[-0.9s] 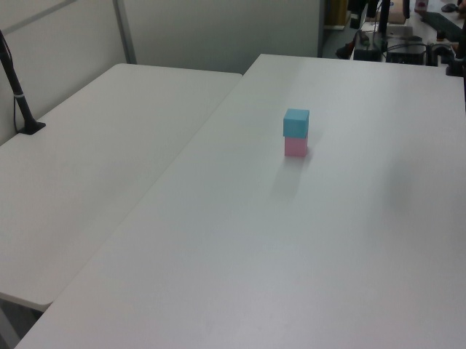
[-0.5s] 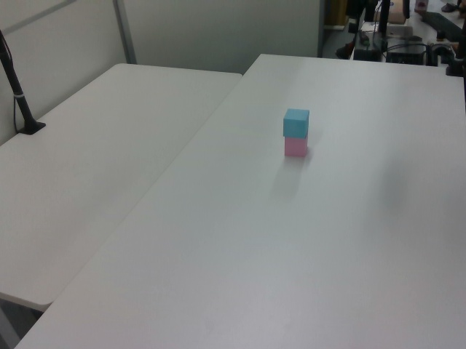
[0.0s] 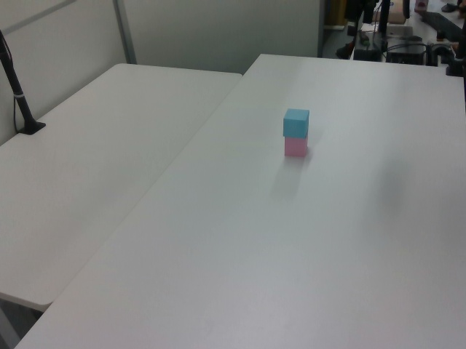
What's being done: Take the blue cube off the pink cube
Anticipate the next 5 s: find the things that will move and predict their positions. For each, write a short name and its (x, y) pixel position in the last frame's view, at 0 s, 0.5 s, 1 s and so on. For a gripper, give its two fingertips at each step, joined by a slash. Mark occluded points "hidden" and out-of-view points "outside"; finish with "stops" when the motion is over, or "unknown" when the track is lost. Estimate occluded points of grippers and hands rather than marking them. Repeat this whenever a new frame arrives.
blue cube: (296, 123) (296, 123) (296, 123) (296, 123) (296, 123) (296, 123) (296, 123) (296, 123) (296, 123) (296, 120) (298, 111)
gripper: (367, 24)/(353, 36) (365, 27)/(351, 39) (354, 37)/(342, 52) (333, 62)/(323, 77) (312, 92)/(302, 107) (304, 112)/(295, 127) (305, 111)/(295, 126) (305, 109)/(296, 124) (304, 109)/(295, 125) (303, 119)/(297, 129) (304, 105)/(298, 114)

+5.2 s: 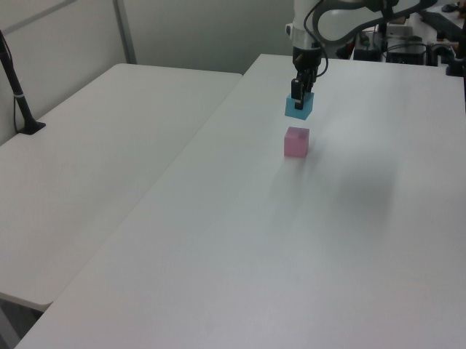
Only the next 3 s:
gripper: (306, 100)/(300, 109) (301, 95)/(295, 103) (299, 102)/(293, 111) (301, 104)/(296, 113) (304, 99)/(296, 114) (309, 75)/(295, 89) (335, 45)/(317, 57)

